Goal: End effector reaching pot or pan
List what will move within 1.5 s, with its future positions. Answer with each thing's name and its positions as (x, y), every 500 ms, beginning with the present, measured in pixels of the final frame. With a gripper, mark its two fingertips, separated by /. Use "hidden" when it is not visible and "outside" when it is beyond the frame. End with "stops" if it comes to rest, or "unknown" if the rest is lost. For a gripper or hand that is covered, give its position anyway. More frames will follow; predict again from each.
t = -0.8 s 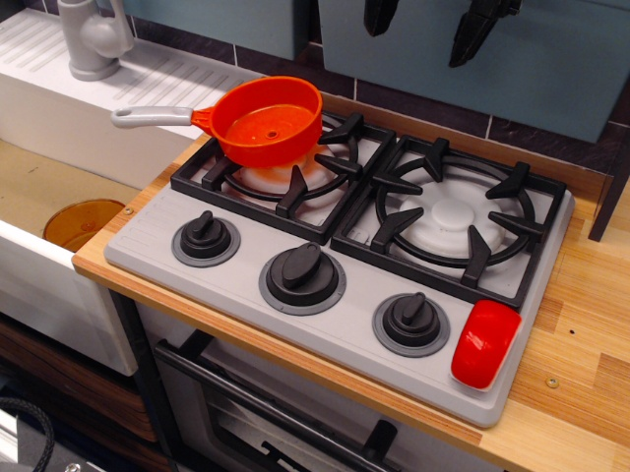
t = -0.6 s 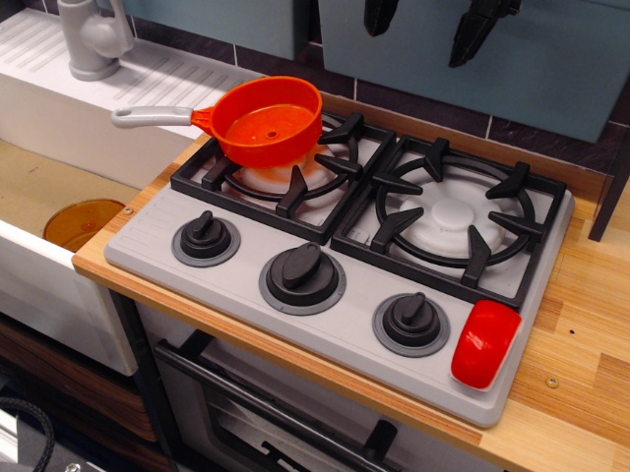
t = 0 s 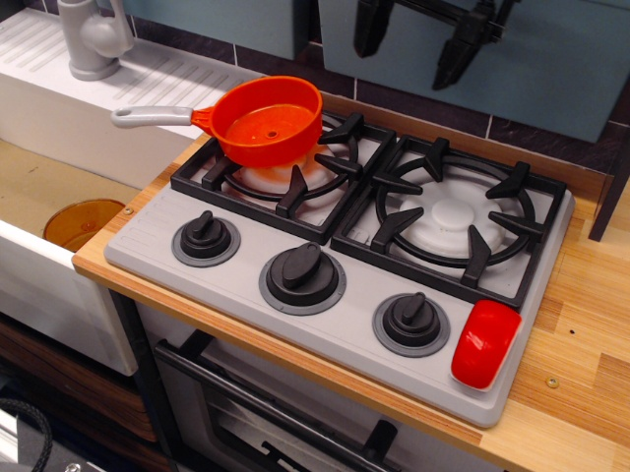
black robot gripper: (363, 55)/(439, 88) (332, 51)/(404, 83) (319, 67)/(387, 97) (306, 84)/(370, 112)

